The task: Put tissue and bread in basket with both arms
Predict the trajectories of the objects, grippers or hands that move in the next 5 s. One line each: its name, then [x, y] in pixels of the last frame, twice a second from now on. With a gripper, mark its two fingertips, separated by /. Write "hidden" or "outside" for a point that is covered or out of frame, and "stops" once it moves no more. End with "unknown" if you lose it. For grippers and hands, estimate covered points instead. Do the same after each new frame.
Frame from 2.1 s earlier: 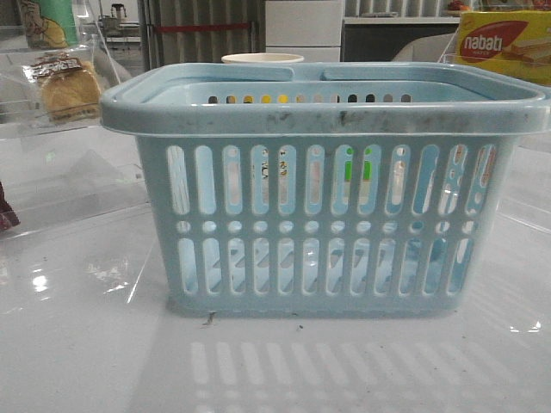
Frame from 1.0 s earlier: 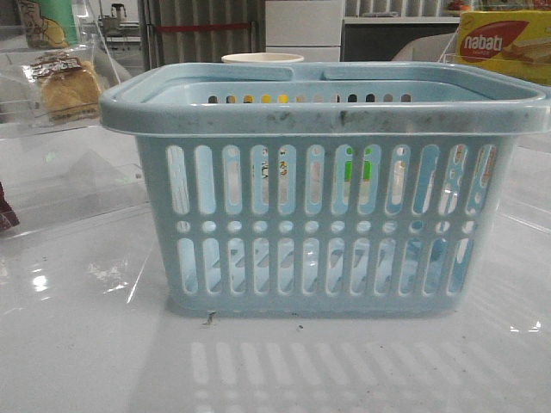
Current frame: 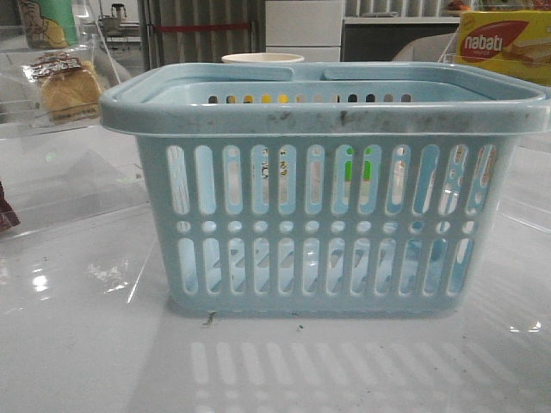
black and white tissue pack: hidden hidden hidden hidden hidden hidden hidden hidden hidden [357, 202] [411, 261]
right gripper: outside outside outside outside outside outside outside outside outside [326, 119]/[376, 117] [347, 34]/[406, 33]

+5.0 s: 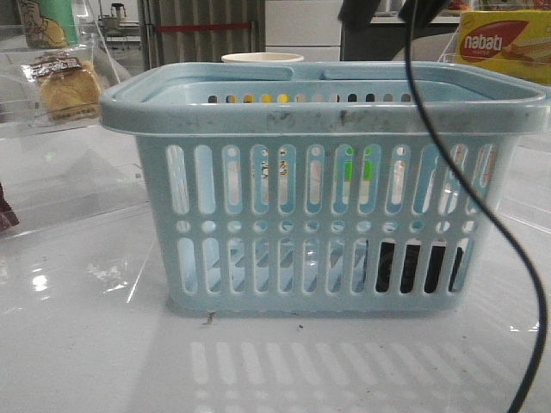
bread in clear wrapper: [65, 88] [65, 88] [65, 88] [65, 88] [65, 88] [67, 86] [69, 86] [48, 32] [127, 33] [237, 56] [270, 139]
left gripper: outside outside outside [26, 80]/[0, 79] [58, 93]/[8, 92] [64, 90]/[21, 89] [54, 89]/[33, 89] [26, 25]/[15, 25] [106, 22]/[96, 25] [218, 43]/[208, 49] [278, 105]/[267, 111]

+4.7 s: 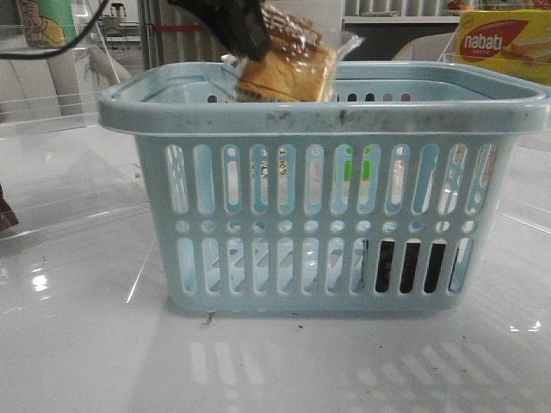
bread in clear wrapper: [286, 66] [258, 196] [248, 208] stops
left gripper: [267, 52]/[257, 59] [287, 146]/[274, 151] [259, 20]/[208, 13] outside outside outside outside outside outside outside outside

